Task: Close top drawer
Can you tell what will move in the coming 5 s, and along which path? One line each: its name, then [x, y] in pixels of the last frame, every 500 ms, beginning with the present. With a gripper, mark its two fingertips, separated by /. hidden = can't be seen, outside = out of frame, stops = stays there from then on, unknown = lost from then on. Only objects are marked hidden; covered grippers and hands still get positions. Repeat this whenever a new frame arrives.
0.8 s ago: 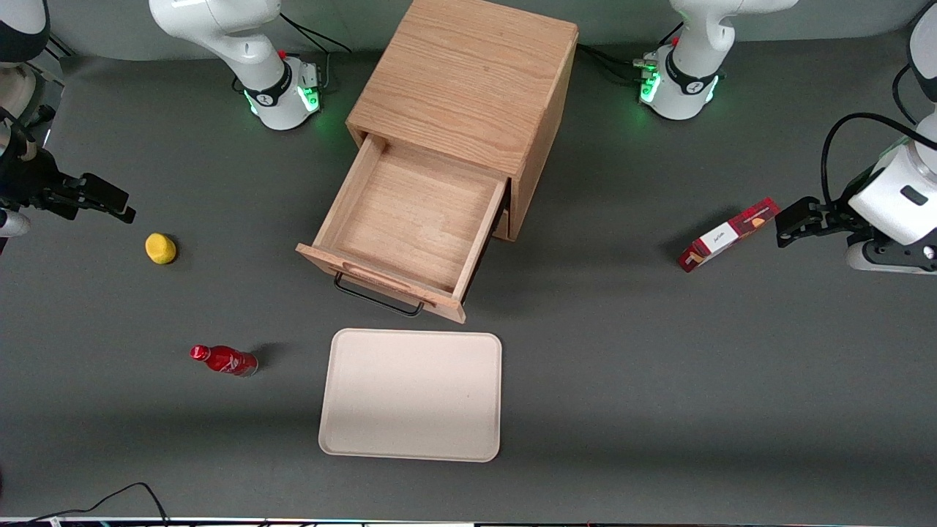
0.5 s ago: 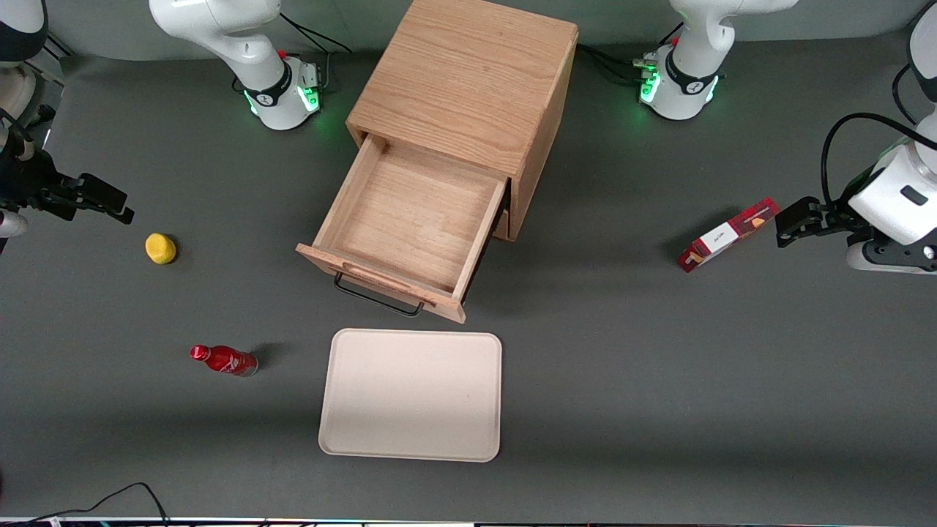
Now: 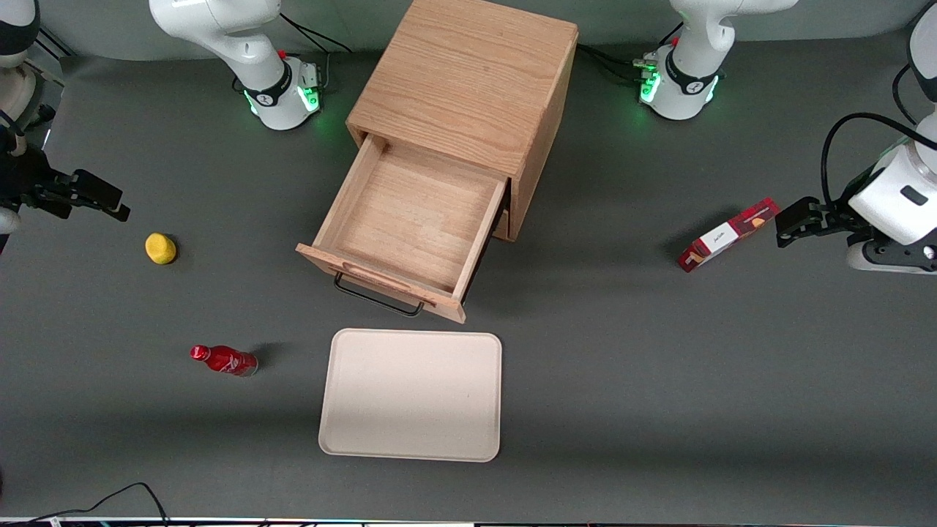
gripper: [72, 215]/[126, 217] [78, 226]/[133, 217] [170, 283]/[222, 249] [251, 296]/[292, 252] [301, 312]/[334, 268] [323, 326]/[352, 285] [341, 324]/[367, 284] [347, 321]/[372, 282] [346, 323]/[371, 284] stops

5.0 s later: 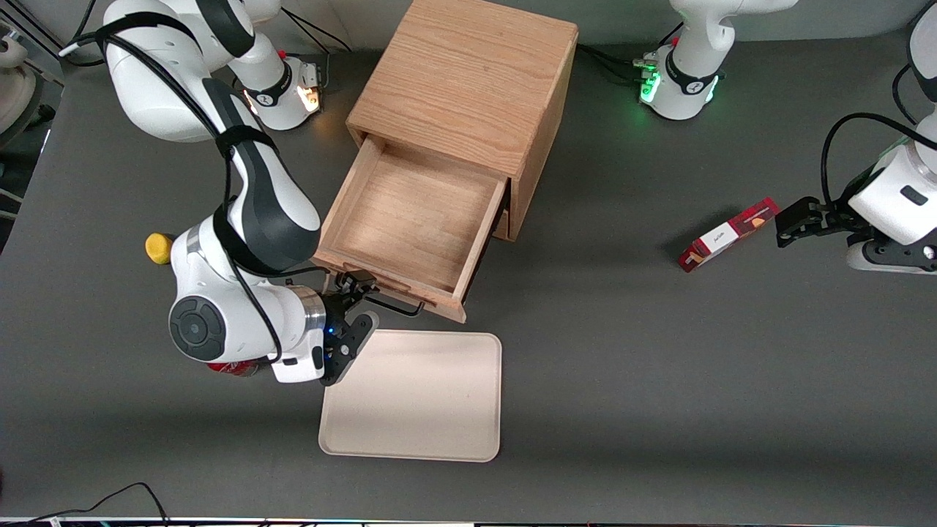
wooden top drawer: [410, 224] [410, 223] [417, 212] [425, 196] [433, 178] [443, 157] [453, 138] [457, 129] stops
gripper: [349, 329]/[375, 290] [355, 331]/[380, 293] [367, 321]/[391, 283] [374, 294]/[397, 255] [380, 271]/[401, 232] [392, 250]/[413, 211] [402, 227]/[424, 189] [405, 215]/[427, 177] [406, 214]/[428, 176] [397, 188]/[424, 147] [288, 147]/[337, 119]

